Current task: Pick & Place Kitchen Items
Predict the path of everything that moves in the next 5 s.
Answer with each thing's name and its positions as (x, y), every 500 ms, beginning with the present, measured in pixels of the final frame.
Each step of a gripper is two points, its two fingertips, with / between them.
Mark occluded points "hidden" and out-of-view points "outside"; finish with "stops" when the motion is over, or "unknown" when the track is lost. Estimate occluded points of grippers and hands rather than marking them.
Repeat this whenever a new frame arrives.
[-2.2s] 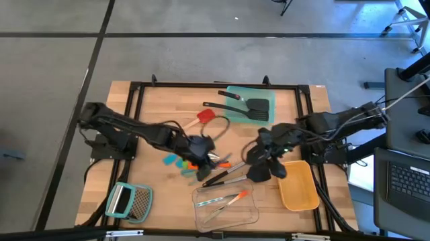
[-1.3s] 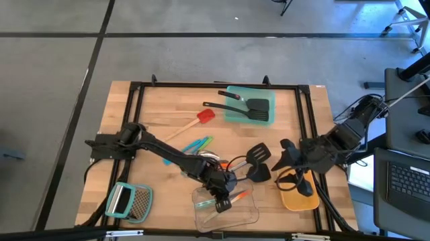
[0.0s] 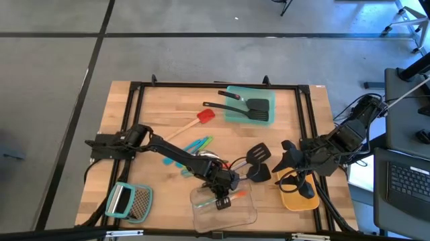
robot's left gripper: (225, 196)/(225, 197) (226, 198)/(227, 201) (232, 195)/(234, 201) (245, 177)/(248, 183) (229, 155)/(232, 161) (225, 155)/(227, 160) (210, 144)/(212, 147) (206, 140)/(208, 143) (212, 151)/(212, 154) stops
robot's right gripper: (275, 183)/(272, 172) (275, 183)/(272, 172) (275, 183)/(272, 172) (275, 183)/(272, 172) (273, 184)/(269, 173) (259, 174)/(256, 164) (245, 149)/(243, 141) (238, 143)/(237, 139) (242, 158)/(241, 153) (249, 156)/(249, 149) (246, 161)/(244, 153)

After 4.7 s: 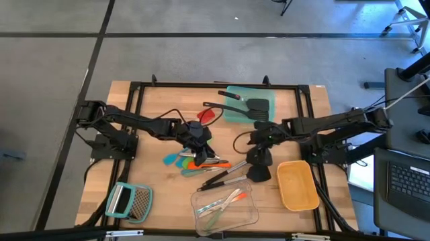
black slotted turner with steel neck: (242, 162) (242, 162) (241, 159) (241, 157) (241, 154) (240, 131) (239, 107) (241, 99) (244, 103) stops
robot's left gripper: (214, 153)/(215, 156) (214, 153)/(215, 156) (214, 152)/(215, 155) (214, 152)/(215, 155) (222, 134)/(224, 137) (215, 107)/(217, 109) (211, 96)/(213, 98) (209, 96)/(211, 97) (207, 97)/(209, 98) stops
robot's right gripper: (248, 154)/(247, 145) (246, 169)/(243, 161) (241, 171)/(239, 163) (240, 167)/(240, 164) (237, 156)/(237, 153) (235, 134)/(235, 131) (234, 107)/(234, 104) (237, 98)/(237, 96) (241, 107)/(242, 105) (244, 107)/(244, 105) (245, 106)/(247, 101)

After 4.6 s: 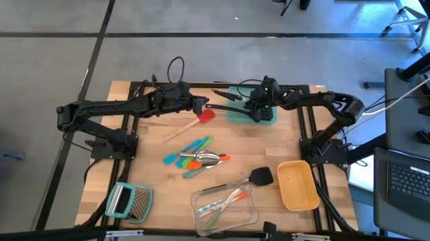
robot's left gripper: (206, 98)/(209, 99) (207, 98)/(209, 99) (207, 100)/(209, 101) (210, 106)/(212, 108) (211, 117)/(213, 120) (199, 141)/(201, 144) (184, 149)/(185, 153) (185, 154)/(185, 158) (189, 151)/(189, 156) (189, 151)/(189, 158) (189, 154)/(189, 160)
robot's right gripper: (244, 107)/(244, 104) (245, 106)/(247, 101) (245, 101)/(247, 97) (249, 105)/(251, 100) (252, 131)/(252, 126) (256, 144)/(256, 139) (256, 144)/(256, 138) (253, 142)/(254, 137) stops

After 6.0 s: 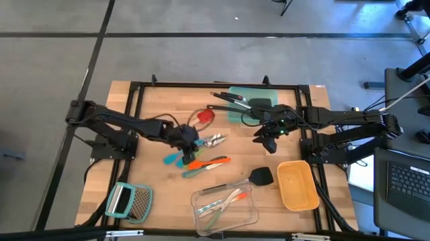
metal scoop: (208, 143) (215, 105) (218, 91) (223, 95) (226, 94) (229, 96) (234, 101) (245, 109) (262, 126) (285, 156) (301, 180)
robot's left gripper: (198, 147)/(198, 149) (210, 117)/(211, 118) (220, 110)/(220, 111) (224, 114)/(224, 116) (226, 112)/(226, 114) (229, 114)/(229, 115) (230, 116)/(229, 117) (225, 120)/(225, 123) (214, 114)/(216, 118) stops
robot's right gripper: (253, 141)/(254, 136) (241, 129)/(242, 124) (235, 109)/(235, 104) (234, 109)/(234, 103) (227, 109)/(227, 102) (223, 112)/(224, 105) (223, 111)/(223, 110) (233, 115)/(233, 114) (266, 141)/(268, 140) (289, 166)/(291, 165) (305, 193)/(308, 192)

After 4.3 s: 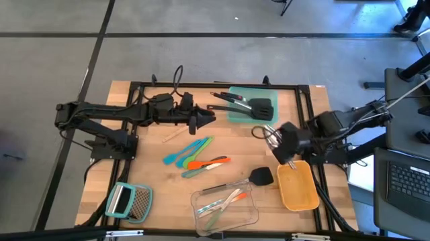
metal scoop: (277, 144) (297, 173) (301, 182) stops
robot's left gripper: (214, 114)/(216, 118) (214, 112)/(216, 116) (214, 112)/(216, 116) (214, 113)/(216, 116) (214, 111)/(216, 115) (214, 111)/(216, 116) (214, 117)/(215, 121) (214, 120)/(215, 124) (205, 136)/(207, 140) (188, 141)/(192, 145) (184, 145)/(189, 149)
robot's right gripper: (281, 155)/(283, 154) (298, 186)/(300, 185) (304, 193)/(307, 192) (302, 191)/(305, 191) (298, 194)/(308, 191) (291, 170)/(300, 164) (274, 163)/(278, 152) (266, 161)/(263, 149) (248, 154)/(247, 142) (226, 151)/(227, 142) (212, 153)/(212, 145)

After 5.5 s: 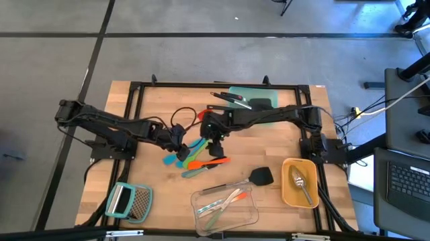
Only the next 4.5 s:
robot's left gripper: (185, 147)/(189, 152) (176, 141)/(182, 146) (177, 150)/(181, 154) (176, 149)/(180, 153) (176, 147)/(180, 151) (176, 147)/(180, 151) (176, 147)/(180, 151) (175, 147)/(180, 150) (172, 149)/(177, 153) (172, 149)/(177, 152)
robot's right gripper: (206, 148)/(206, 140) (205, 143)/(204, 135) (201, 145)/(200, 136) (205, 148)/(203, 140) (210, 150)/(208, 142) (210, 148)/(209, 144) (211, 152)/(210, 147) (211, 152)/(210, 148) stops

